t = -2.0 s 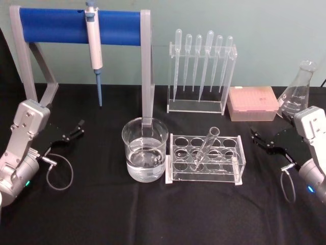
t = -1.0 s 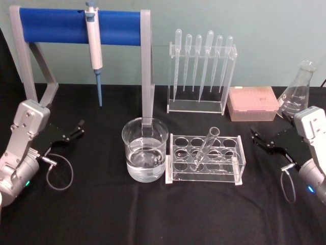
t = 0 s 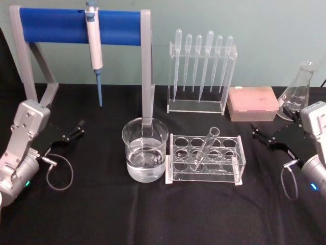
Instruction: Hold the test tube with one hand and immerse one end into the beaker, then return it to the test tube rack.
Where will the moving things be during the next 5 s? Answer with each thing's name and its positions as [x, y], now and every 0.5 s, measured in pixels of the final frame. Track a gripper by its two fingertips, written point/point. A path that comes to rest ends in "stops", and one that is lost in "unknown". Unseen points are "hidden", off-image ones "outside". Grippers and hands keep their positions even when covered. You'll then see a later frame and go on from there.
glass test tube: [205, 148] [205, 148] [205, 148] [205, 148] [205, 148] [205, 148] [205, 148] [204, 149] [208, 132] [209, 122] [208, 109]
robot's right gripper: [254, 128]/[283, 112] [258, 139]/[283, 120] [242, 169]/[257, 141] [220, 166]/[237, 140] [199, 158]/[218, 133] [195, 155]/[215, 132] [200, 149]/[211, 136] [204, 146]/[209, 140] [209, 128]/[214, 122] [209, 115]/[213, 107] [208, 99]/[213, 92]

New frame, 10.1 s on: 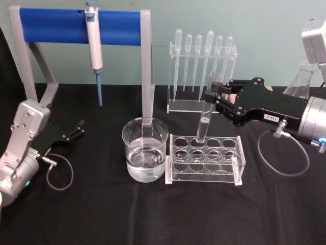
glass test tube: [208, 107] [207, 106] [205, 104] [181, 94] [159, 98] [152, 113] [153, 130] [154, 133] [154, 133] [150, 132] [147, 131]
robot's right gripper: [208, 98]/[213, 91] [208, 98]/[213, 91] [206, 95]/[211, 87] [182, 79]/[187, 72] [152, 86]/[157, 78] [150, 106]/[155, 99] [150, 124]/[155, 117] [151, 127]/[156, 120] [151, 128]/[156, 122] [147, 126]/[153, 120] [144, 125]/[150, 118]

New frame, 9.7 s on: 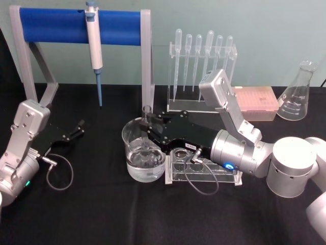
glass test tube: [146, 133] [146, 133] [146, 133] [146, 133] [146, 133] [146, 133] [146, 133] [146, 133] [146, 132] [147, 131] [146, 117]
robot's right gripper: [143, 127]/[148, 121] [143, 127]/[148, 121] [143, 127]/[148, 121] [143, 127]/[148, 121] [143, 127]/[148, 121] [143, 127]/[148, 121] [143, 127]/[148, 121] [143, 127]/[148, 121] [143, 127]/[148, 121] [143, 127]/[148, 121] [144, 112]/[150, 106]

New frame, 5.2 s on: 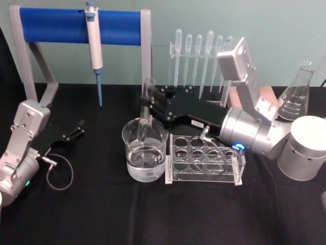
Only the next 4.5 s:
glass test tube: [146, 109] [153, 87] [197, 89] [201, 105] [205, 121] [208, 132] [206, 137] [205, 143] [204, 144] [206, 146]
robot's right gripper: [144, 103]/[149, 96] [152, 78]/[158, 71] [194, 80]/[200, 72] [210, 102]/[216, 94] [206, 117]/[212, 110] [209, 123]/[214, 116] [206, 130]/[212, 123] [205, 136]/[210, 130] [205, 138]/[210, 132] [203, 140]/[211, 129]

